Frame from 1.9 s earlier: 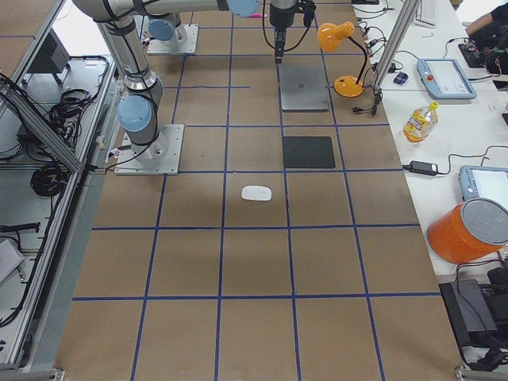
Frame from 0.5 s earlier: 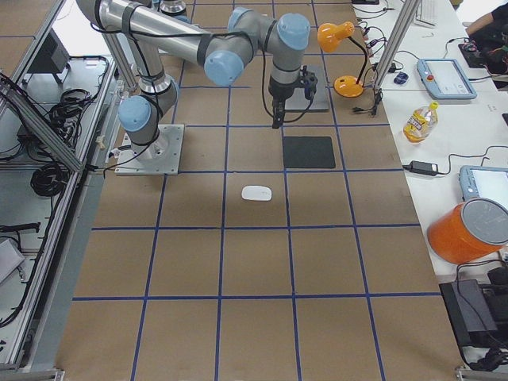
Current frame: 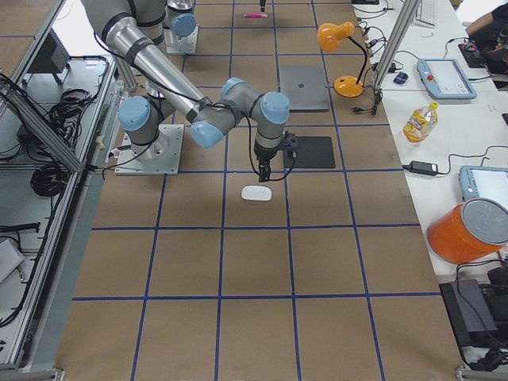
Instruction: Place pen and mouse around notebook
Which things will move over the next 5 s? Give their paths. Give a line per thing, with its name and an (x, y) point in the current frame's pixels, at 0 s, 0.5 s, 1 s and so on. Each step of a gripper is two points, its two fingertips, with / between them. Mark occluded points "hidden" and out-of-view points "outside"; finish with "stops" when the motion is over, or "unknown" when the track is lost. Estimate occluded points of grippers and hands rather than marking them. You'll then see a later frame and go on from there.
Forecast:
white computer mouse: (256, 193) (256, 193) (256, 193) (256, 193) (256, 193) (264, 187) (282, 171) (301, 155) (307, 149) (313, 145) (313, 145)
pink pen: (255, 15) (255, 15) (255, 15) (255, 16) (256, 17) (256, 26) (254, 46) (253, 66) hidden hidden hidden
robot's left gripper: (265, 2)/(264, 11) (262, 7)/(263, 15) (260, 14)/(261, 18) (260, 14)/(260, 16) (261, 13)/(261, 15) (260, 26)/(261, 28) (253, 51)/(255, 52) (255, 67)/(259, 68) (261, 75)/(265, 76) (260, 80)/(263, 81) (256, 81)/(260, 81)
robot's right gripper: (260, 160)/(262, 181) (260, 183)/(262, 202) (263, 184)/(265, 204) (260, 184)/(262, 204) (257, 184)/(259, 203) (258, 187)/(259, 200) (277, 171)/(279, 184) (307, 146)/(309, 158) (315, 139)/(316, 150) (313, 139)/(314, 152) (315, 124)/(317, 141)

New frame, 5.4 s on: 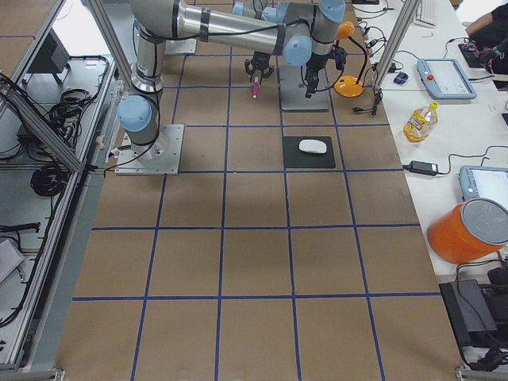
robot's left gripper: (253, 81)/(260, 82) (254, 55)/(271, 62) (257, 9)/(270, 18) outside outside outside outside outside outside outside outside
robot's right gripper: (308, 82)/(309, 98) (288, 45)/(288, 61) (293, 37)/(294, 53) stops

